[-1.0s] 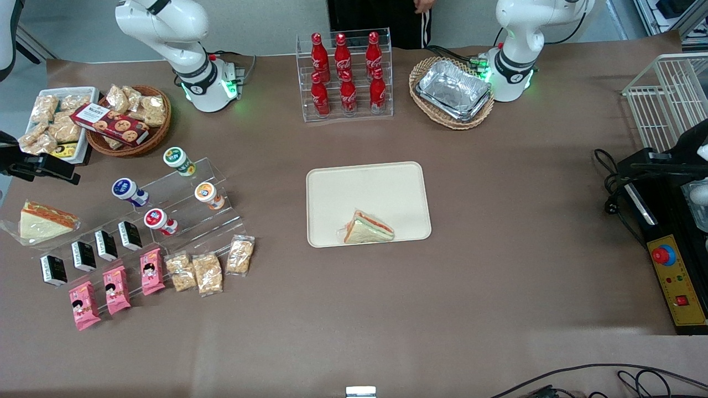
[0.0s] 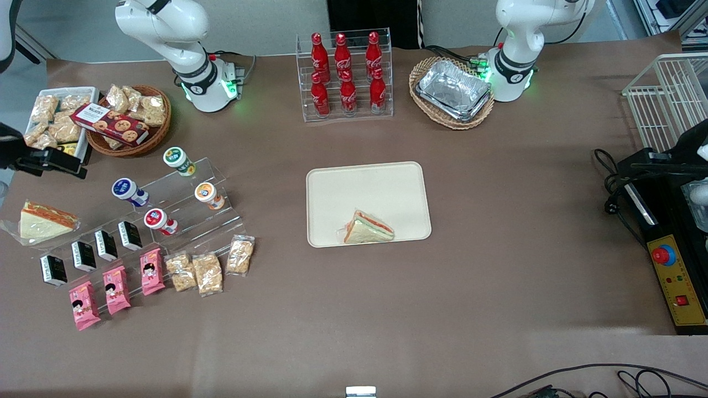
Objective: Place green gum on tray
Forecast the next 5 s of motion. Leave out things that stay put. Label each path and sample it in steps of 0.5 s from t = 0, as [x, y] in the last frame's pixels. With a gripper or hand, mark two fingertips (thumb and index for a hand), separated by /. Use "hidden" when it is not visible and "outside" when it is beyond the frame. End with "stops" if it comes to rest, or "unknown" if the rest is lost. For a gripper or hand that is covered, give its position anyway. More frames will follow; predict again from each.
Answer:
gripper: [46, 173]/[85, 175] [97, 132]/[135, 133] [119, 122]/[155, 122] [134, 140]/[168, 141] [148, 155]/[179, 156] [153, 157]/[183, 157] [157, 159]/[187, 159] [159, 158]/[189, 158] [161, 157]/[191, 158] [164, 159]/[190, 159] [168, 160]/[187, 161]

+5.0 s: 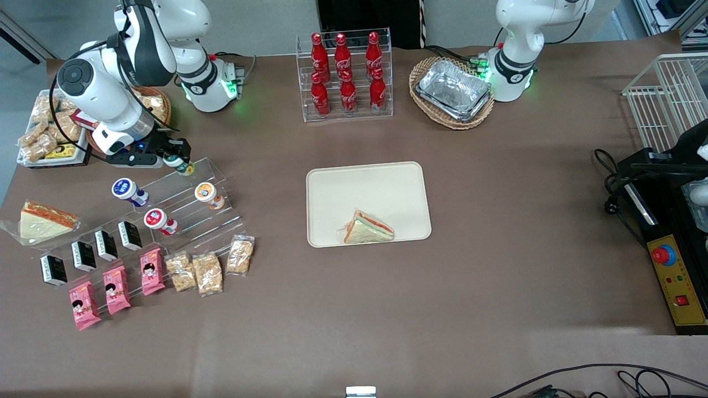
green-lidded gum bottle: [179, 161] [167, 154] [159, 147] [209, 150] [257, 155] [292, 173] [328, 192] hidden hidden hidden [337, 191]
human hand on the right: outside outside outside outside outside outside [404, 6]/[406, 12] [385, 3]/[386, 12] [407, 4]/[410, 11] outside outside
gripper: [169, 160]/[187, 161] [167, 159]/[185, 159] [142, 141]/[163, 141] [154, 136]/[178, 137] [253, 147]/[275, 151] [322, 180]/[341, 184] [326, 193]/[343, 197] [329, 185]/[345, 189] [325, 183]/[346, 188] [321, 183]/[347, 189] [291, 188]/[323, 194]

